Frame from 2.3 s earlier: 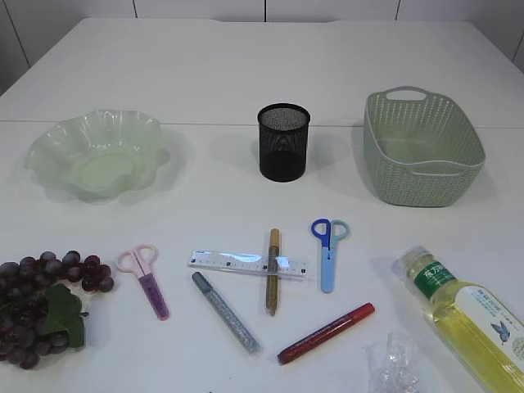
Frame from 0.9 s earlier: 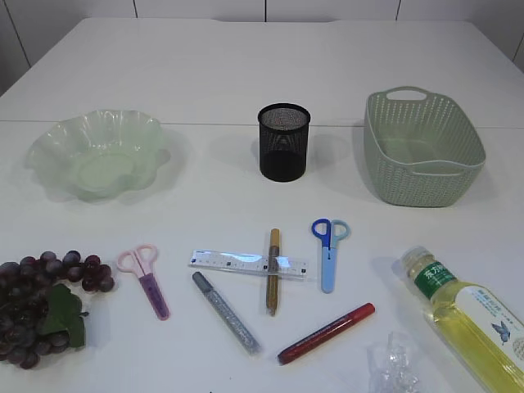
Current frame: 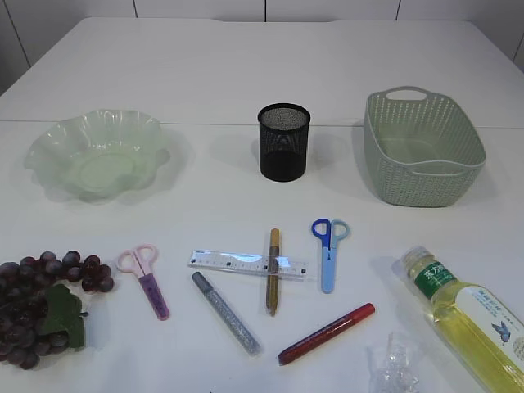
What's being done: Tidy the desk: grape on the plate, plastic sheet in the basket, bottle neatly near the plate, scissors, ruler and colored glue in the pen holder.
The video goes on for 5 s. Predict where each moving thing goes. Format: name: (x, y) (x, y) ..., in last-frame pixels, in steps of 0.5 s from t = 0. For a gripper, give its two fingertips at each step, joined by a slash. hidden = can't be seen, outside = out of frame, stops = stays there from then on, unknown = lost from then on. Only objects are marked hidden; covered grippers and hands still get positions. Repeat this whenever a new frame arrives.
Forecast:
bunch of dark purple grapes: (44, 306) (44, 306) (44, 306) (44, 306) (44, 308) (43, 310) (41, 311) (39, 311) (27, 286) (10, 242) (12, 92)
robot's left gripper: outside outside outside outside/(1, 257) outside/(13, 289) outside/(29, 303) outside/(28, 309) outside/(15, 309) outside/(2, 266) outside outside

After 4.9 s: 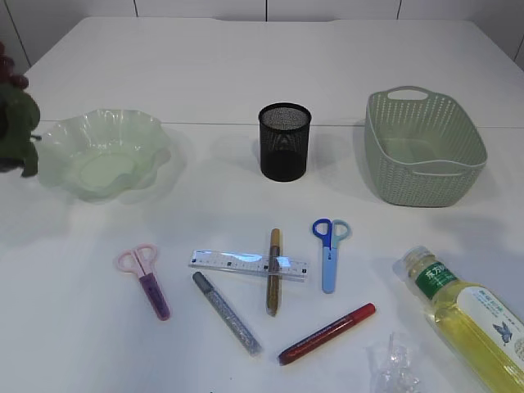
bunch of dark purple grapes: (8, 115) (49, 90) (74, 116) (92, 148) (96, 154) stops
robot's left gripper: outside (20, 61)/(33, 58) (70, 102)/(81, 100) (62, 115)/(99, 108) (10, 107)/(52, 104) outside/(2, 124) outside outside outside outside outside
robot's right gripper: outside outside outside outside outside (500, 257)/outside (448, 324)/(504, 309) (409, 376)/(465, 360) (389, 388)/(442, 374) outside/(428, 382) (387, 388)/(411, 382)

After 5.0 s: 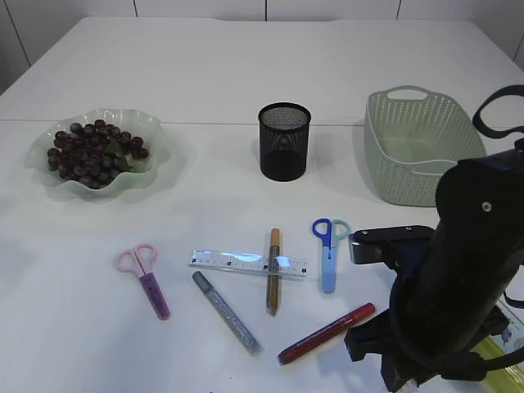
crumpled clear plastic sheet: (400, 374) (393, 367) (382, 349) (425, 167) (418, 162) (411, 156) stops
robot's right gripper: (388, 388)/(410, 382) (397, 384)/(399, 384) (374, 335)/(375, 335) (430, 143)/(431, 143) (434, 91)/(436, 92) (409, 99)/(443, 101) (439, 123)/(477, 119) (484, 167)/outside (518, 277)/outside (468, 306)/(499, 278) (467, 320)/(506, 285)

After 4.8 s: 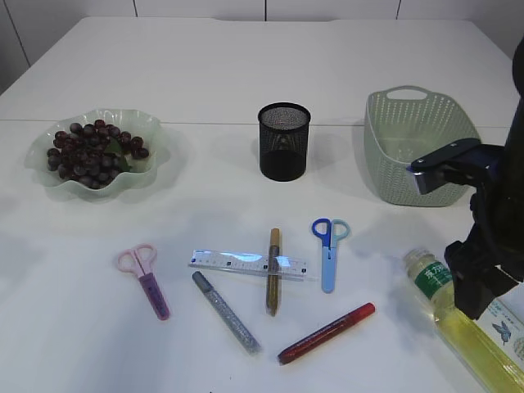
bottle of yellow tea: (481, 329) (481, 329) (481, 329) (481, 329) (481, 329) (480, 329) (480, 329) (477, 324) (443, 291) (362, 224) (281, 157)
robot's right gripper: (470, 313)/(509, 278) (460, 319)/(499, 286) (455, 321)/(494, 290) (459, 319)/(500, 289) (454, 335)/(493, 306) (449, 339)/(487, 311) (455, 337)/(483, 317) (453, 335)/(481, 317) (418, 301)/(445, 287) (321, 242)/(341, 235) (256, 126)/(267, 123)

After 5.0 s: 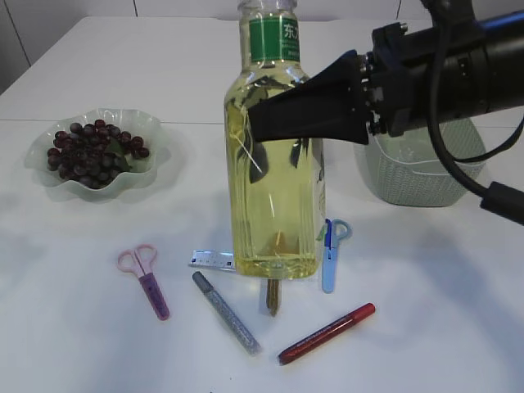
bottle of yellow tea: (274, 151) (270, 135) (266, 120) (265, 116) (265, 116) (266, 118) (266, 118) (267, 118) (267, 118) (268, 118) (272, 120)
robot's left gripper: outside outside (19, 98)/(49, 97) (69, 90)/(91, 84) (154, 126)/(168, 130) (167, 169)/(170, 180) (177, 155)/(182, 167) (196, 148)/(202, 152) (236, 161)/(242, 173) (251, 149)/(259, 158) (277, 148)/(287, 157)
robot's right gripper: (255, 121)/(266, 117) (250, 95)/(260, 89) (249, 89)/(260, 84) (247, 81)/(259, 77) (248, 81)/(259, 76) (248, 83)/(259, 77) (248, 85)/(259, 78) (248, 86)/(259, 77) (248, 86)/(259, 77) (249, 87)/(259, 78) (251, 92)/(262, 81)

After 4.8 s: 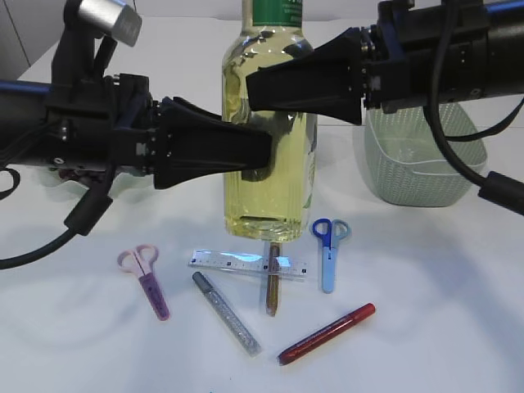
bottle of yellow tea: (270, 117) (275, 127) (273, 129) (273, 129) (273, 129) (275, 146) (246, 133) (180, 108) (129, 105) (106, 105) (100, 93)
robot's left gripper: (264, 142)/(273, 151) (285, 153)/(296, 163) (294, 157)/(307, 167) (297, 158)/(306, 166) (297, 157)/(306, 165) (298, 169)/(308, 180) (271, 155)/(278, 165) (198, 122)/(206, 126) (140, 119)/(148, 124) (121, 115)/(133, 127) (117, 98)/(131, 107)
robot's right gripper: (249, 87)/(260, 77) (253, 99)/(263, 87) (253, 101)/(262, 89) (253, 101)/(262, 89) (252, 101)/(262, 88) (245, 60)/(261, 56) (253, 87)/(270, 76) (271, 122)/(287, 110) (389, 218)/(425, 202) (489, 236)/outside (490, 236)/outside

